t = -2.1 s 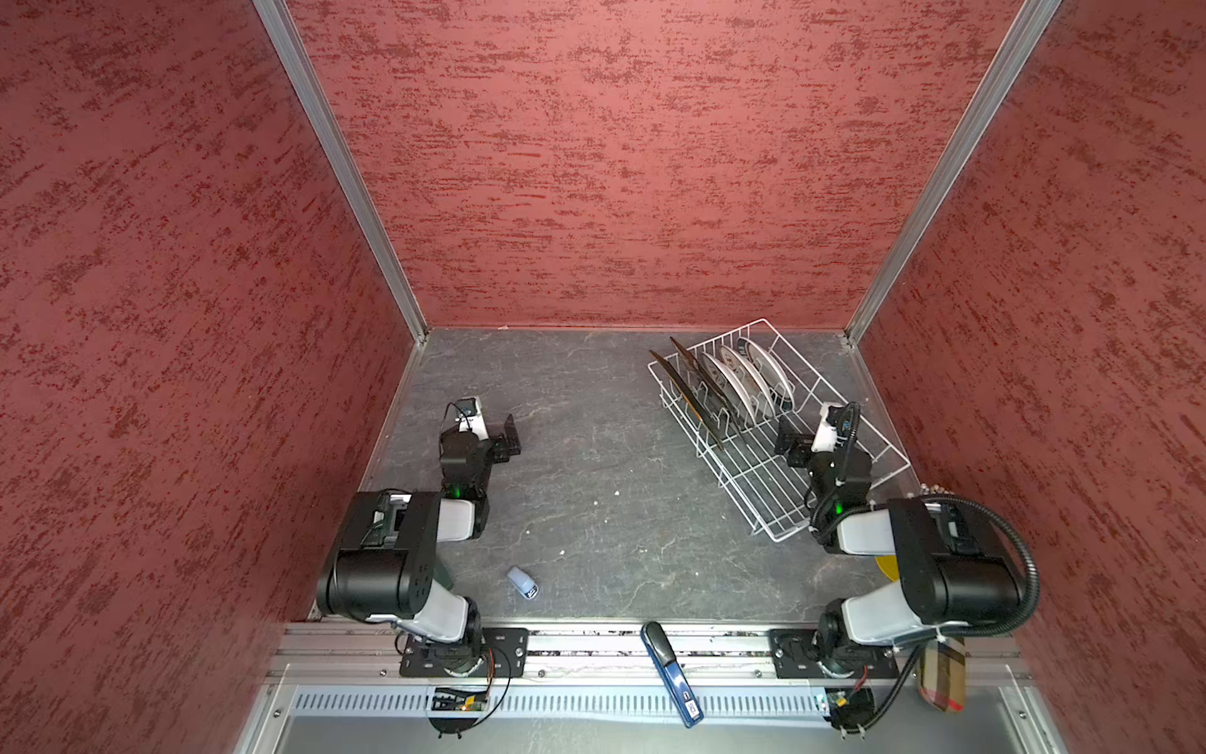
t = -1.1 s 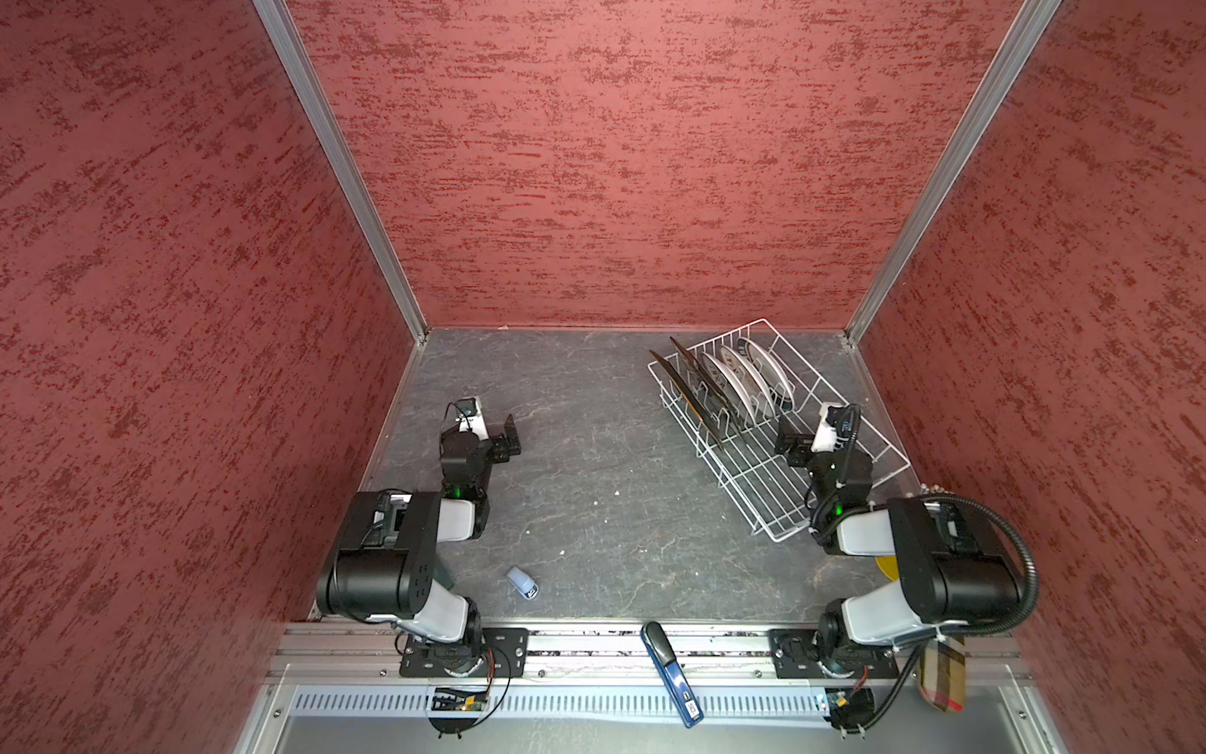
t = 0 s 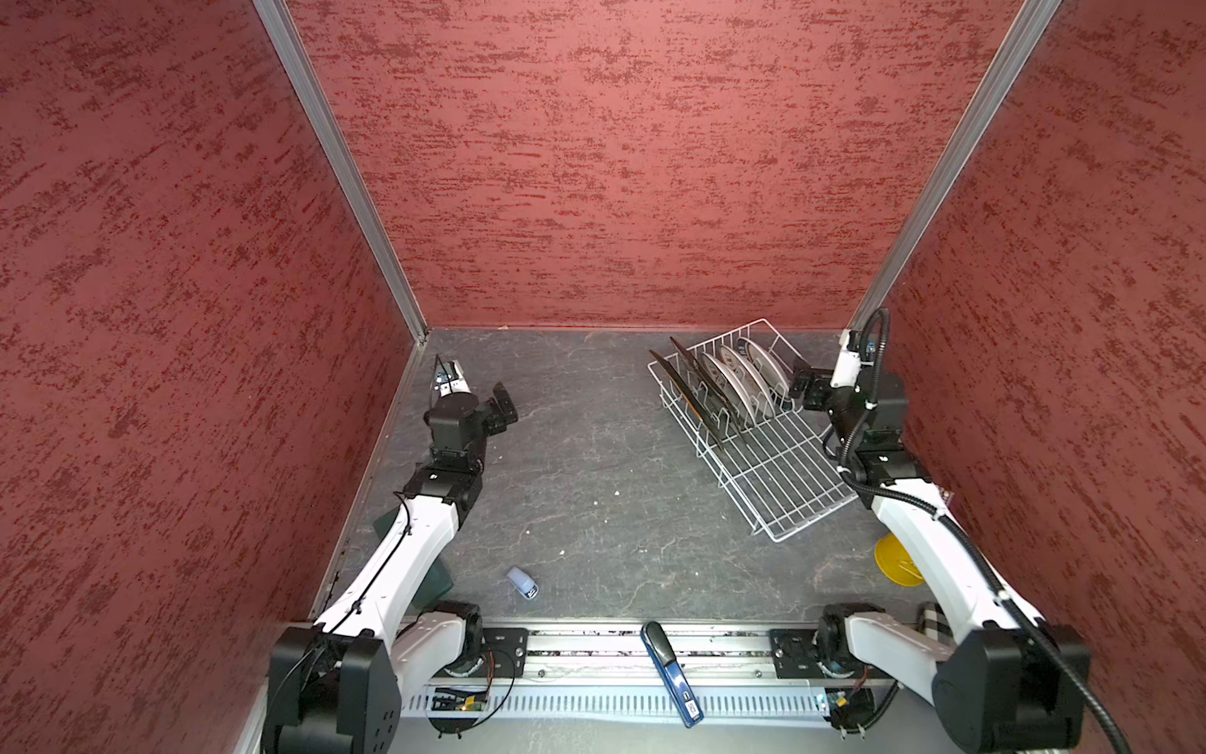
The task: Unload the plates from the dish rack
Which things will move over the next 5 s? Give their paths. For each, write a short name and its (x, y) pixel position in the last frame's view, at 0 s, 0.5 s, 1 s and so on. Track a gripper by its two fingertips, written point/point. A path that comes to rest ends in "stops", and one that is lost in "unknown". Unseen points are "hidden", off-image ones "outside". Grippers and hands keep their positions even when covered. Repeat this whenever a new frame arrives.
robot's left gripper: (453, 401)/(501, 386) (533, 439)/(578, 433) (559, 461)/(601, 456) (555, 464)/(597, 458) (551, 471)/(593, 462) (559, 473)/(602, 465) stops
robot's right gripper: (795, 359)/(847, 364) (749, 381)/(800, 377) (711, 408)/(750, 398) (714, 408)/(740, 399) (715, 399)/(732, 391) (715, 403)/(728, 397) (727, 394)/(732, 391) (729, 392)/(734, 390) (729, 393)/(733, 390) (731, 393)/(735, 390) (737, 384)/(742, 382)

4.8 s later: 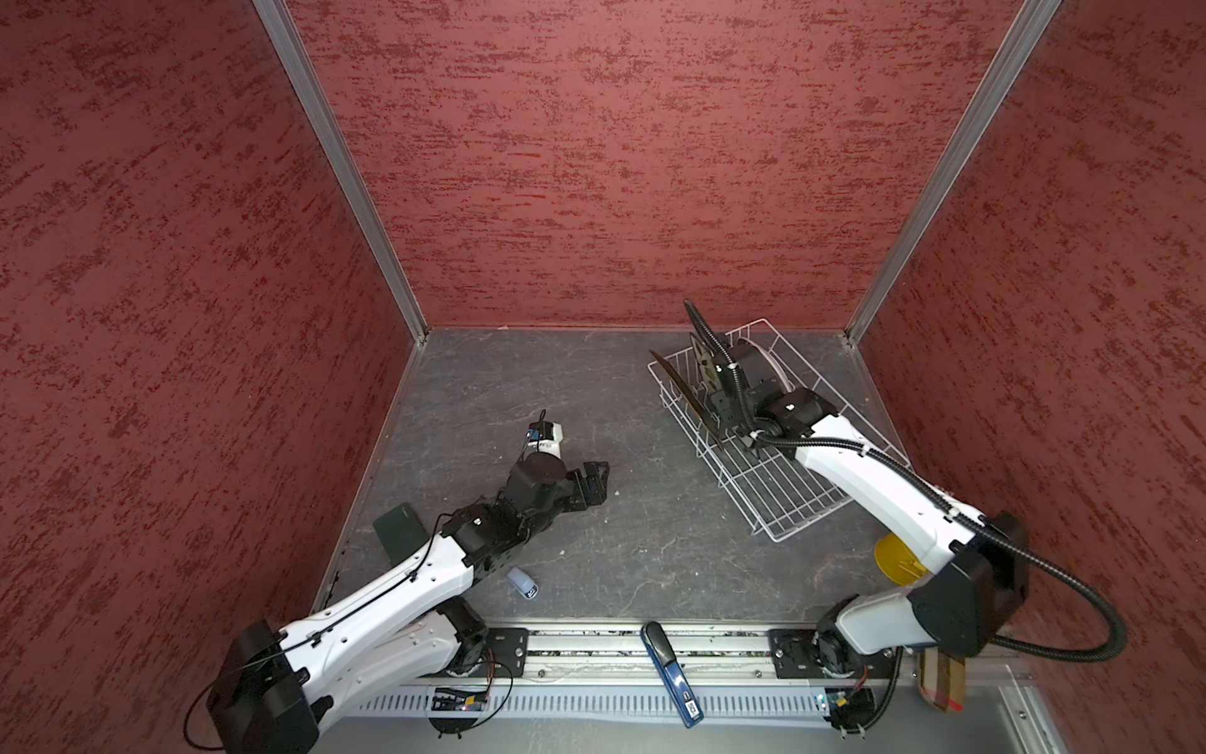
square floral plate: (716, 383) (718, 385) (718, 387) (724, 393) (732, 370) (732, 347) (719, 339) (703, 338) (690, 341) (669, 356) (658, 368)
robot's left gripper: (565, 472)/(607, 467) (568, 469)/(608, 464) (572, 462)/(612, 456) (581, 459)/(619, 452) (584, 456)/(621, 449) (593, 442)/(623, 429) (607, 418)/(622, 399) (614, 397)/(623, 376) (611, 374)/(627, 373) (615, 366)/(623, 365) (609, 369)/(616, 369)
robot's right gripper: (735, 386)/(740, 384) (736, 382)/(741, 380) (735, 378)/(740, 376) (736, 371)/(742, 368) (747, 354)/(752, 351) (759, 312)/(766, 310) (724, 301)/(730, 299) (712, 287)/(716, 286) (703, 288)/(707, 287) (682, 305)/(685, 304) (667, 315)/(670, 314)

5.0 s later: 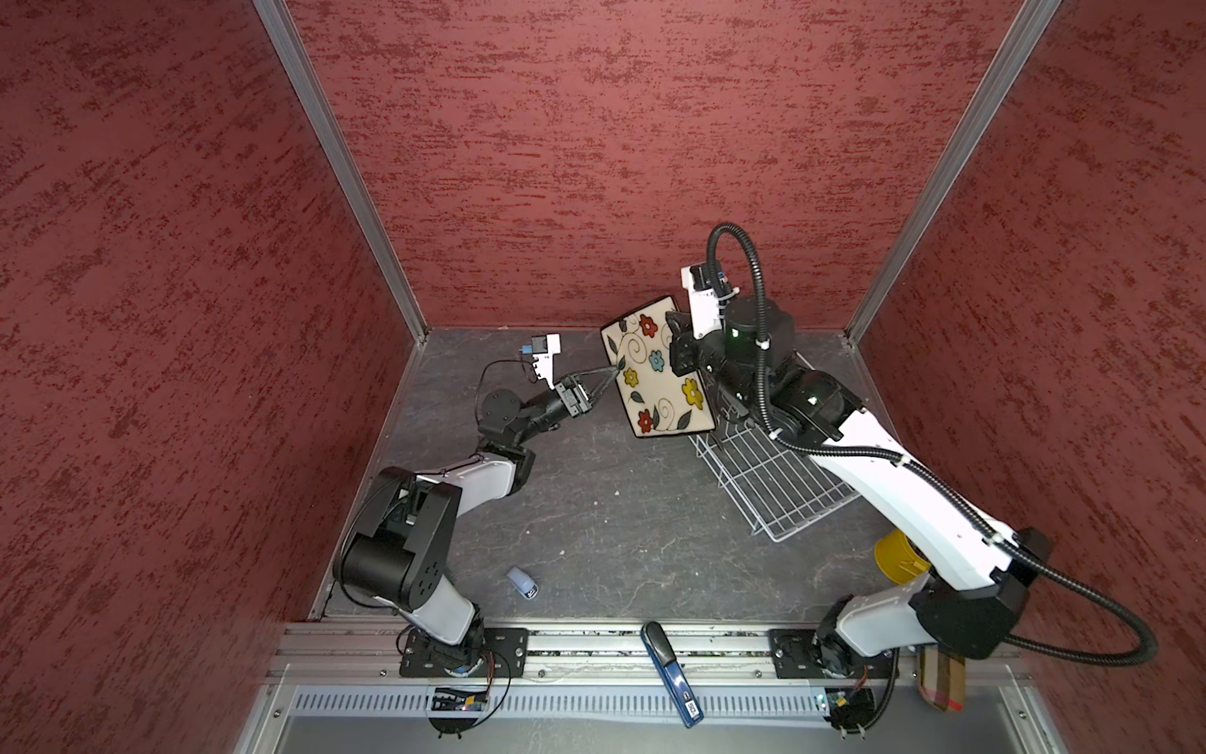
square floral plate: (658, 368) (650, 368) (637, 375) (641, 360) (629, 364) (606, 363) (559, 372) (513, 398) (485, 431) (456, 443) (453, 443)
robot's left gripper: (609, 369)/(616, 369) (609, 379)/(614, 377) (613, 375)/(614, 375) (606, 369)/(606, 369) (598, 367)/(597, 367) (571, 373)/(571, 373) (530, 388)/(530, 386) (488, 415)/(488, 412) (476, 453)/(476, 449) (446, 467)/(445, 462) (443, 467)/(443, 463)
robot's right gripper: (667, 315)/(670, 314) (662, 314)/(666, 313) (655, 317)/(658, 316) (667, 297)/(669, 297) (666, 293)/(667, 293) (663, 278)/(679, 277) (678, 292)/(699, 290) (713, 350)/(738, 352) (730, 364)/(762, 370) stops

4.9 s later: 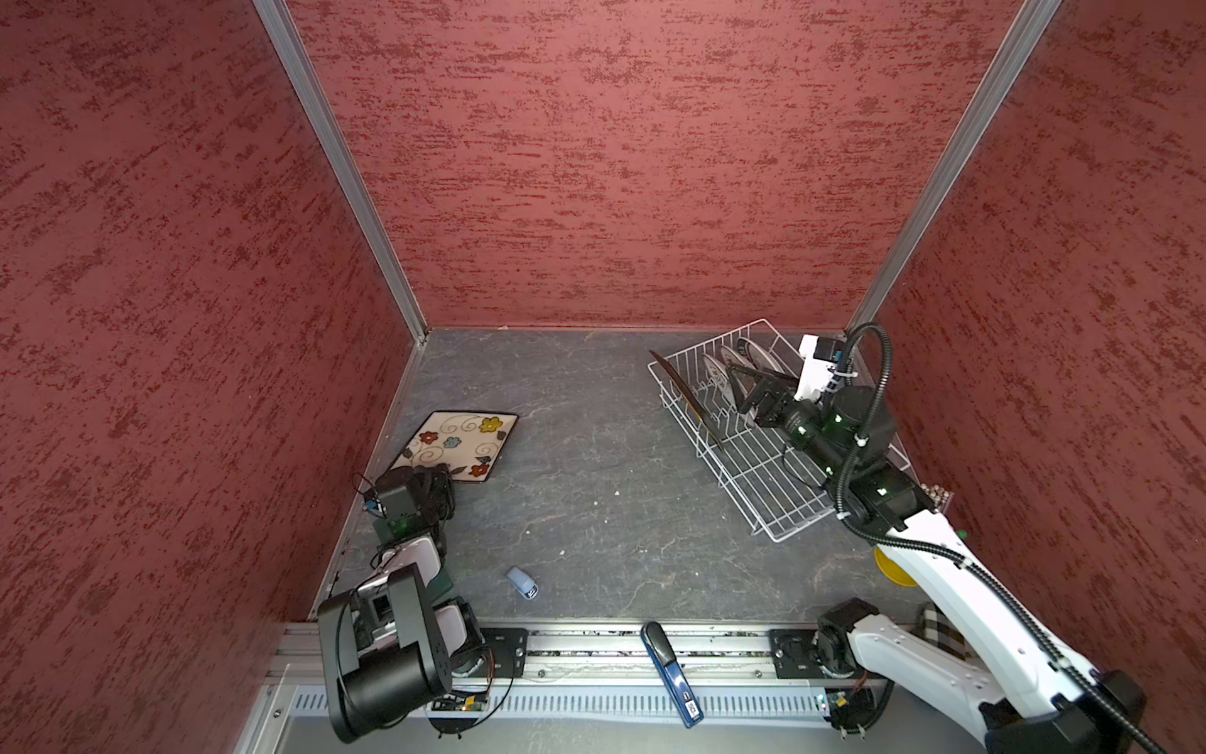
robot's left gripper: (444, 469)/(444, 465) (440, 460)/(439, 456) (436, 455)/(436, 451) (436, 454)/(436, 450) (437, 447)/(434, 431) (445, 453)/(442, 426) (450, 465)/(448, 435) (448, 476)/(448, 435) (444, 467)/(449, 425) (500, 454)/(517, 423) (527, 461)/(548, 433)
robot's right gripper: (729, 366)/(762, 372) (732, 366)/(764, 371) (734, 363)/(766, 369) (735, 364)/(768, 370) (737, 364)/(770, 370) (736, 367)/(770, 373) (742, 370)/(776, 375) (746, 373)/(783, 381) (745, 375)/(789, 385) (709, 390)/(757, 388) (675, 399)/(711, 389)

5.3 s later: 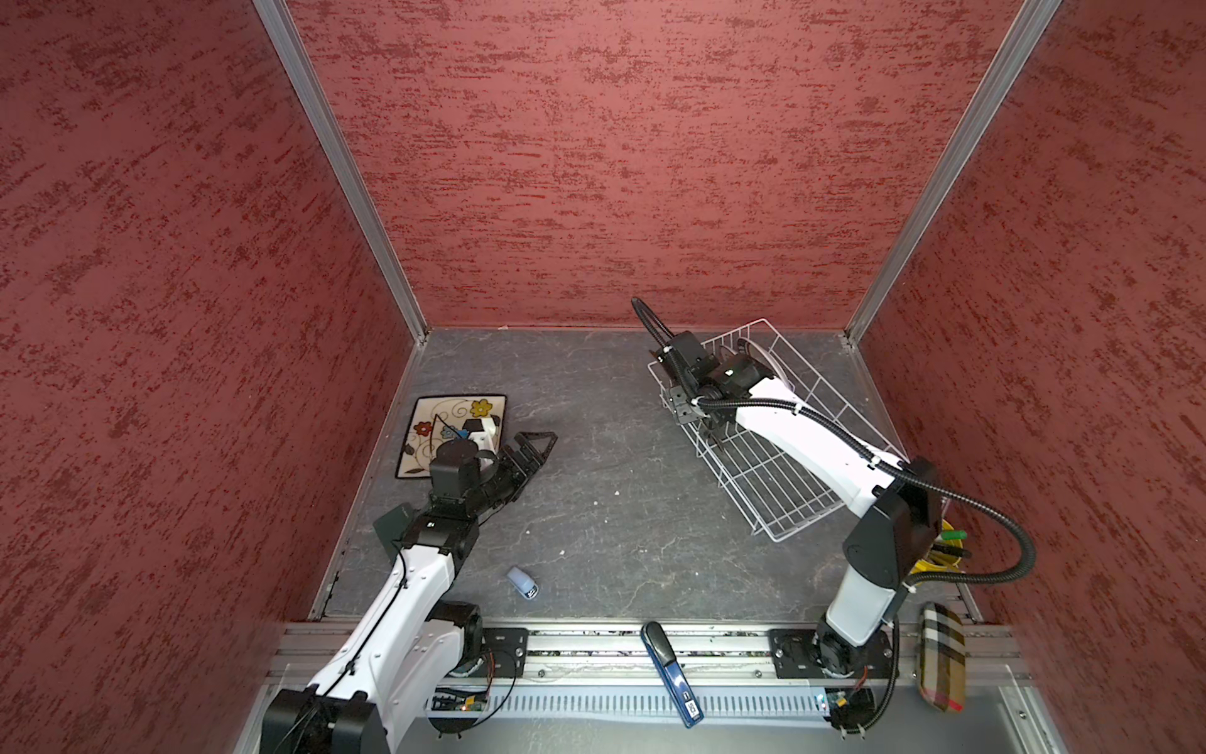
square black plate: (684, 390) (684, 390) (684, 390) (687, 391) (694, 394) (707, 391) (712, 388) (710, 388) (701, 373) (691, 368) (679, 370)
robot's left gripper: (535, 463)/(555, 437) (541, 458)/(561, 432) (545, 453)/(563, 427) (544, 445)/(561, 420) (547, 448)/(566, 422) (555, 446)/(574, 422) (564, 443)/(582, 420) (583, 440)/(600, 418) (613, 438)/(627, 416) (634, 426)/(643, 403) (646, 416)/(650, 395)
robot's right gripper: (684, 403)/(718, 391) (696, 409)/(712, 403) (708, 403)/(713, 401) (708, 405)/(713, 403) (716, 396)/(722, 394) (725, 379)/(730, 378) (729, 374)/(735, 372) (727, 370)/(733, 369) (720, 352)/(726, 351) (711, 342)/(717, 341) (700, 346)/(706, 345)

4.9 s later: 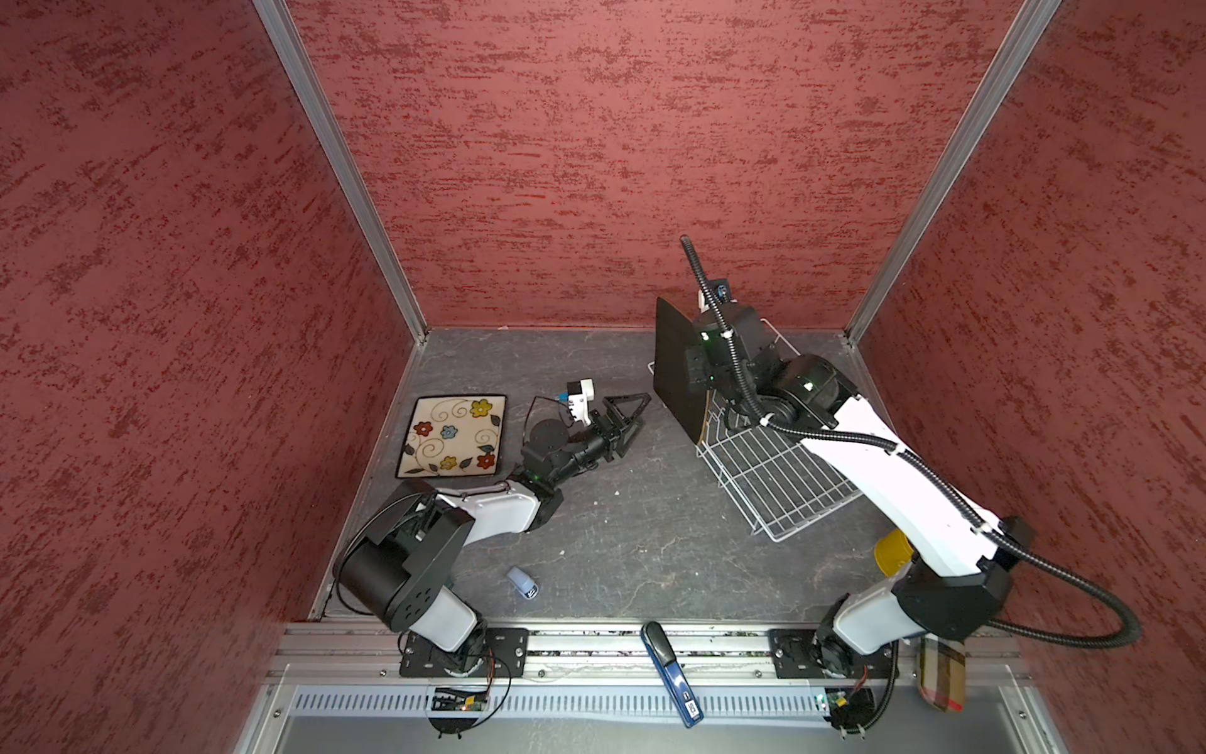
square black plate: (680, 369) (675, 371) (671, 368) (675, 362) (693, 358) (671, 364) (667, 364) (641, 388) (605, 402) (524, 405) (487, 423)
robot's left gripper: (643, 419)/(649, 397) (651, 414)/(652, 394) (659, 414)/(658, 393) (664, 403)/(662, 385) (658, 390)/(655, 378) (646, 379)/(644, 371) (635, 373)/(634, 370) (609, 393)/(609, 390) (574, 408)/(574, 406) (500, 423)/(500, 420) (466, 444)/(466, 440)
robot's right gripper: (701, 345)/(707, 344) (696, 346)/(703, 345) (693, 342)/(699, 342) (700, 339)/(706, 338) (728, 352)/(734, 353) (713, 361)/(718, 362) (717, 359)/(721, 361) (724, 341)/(750, 355) (710, 345)/(738, 359) (708, 348)/(737, 361) (706, 355)/(735, 367)

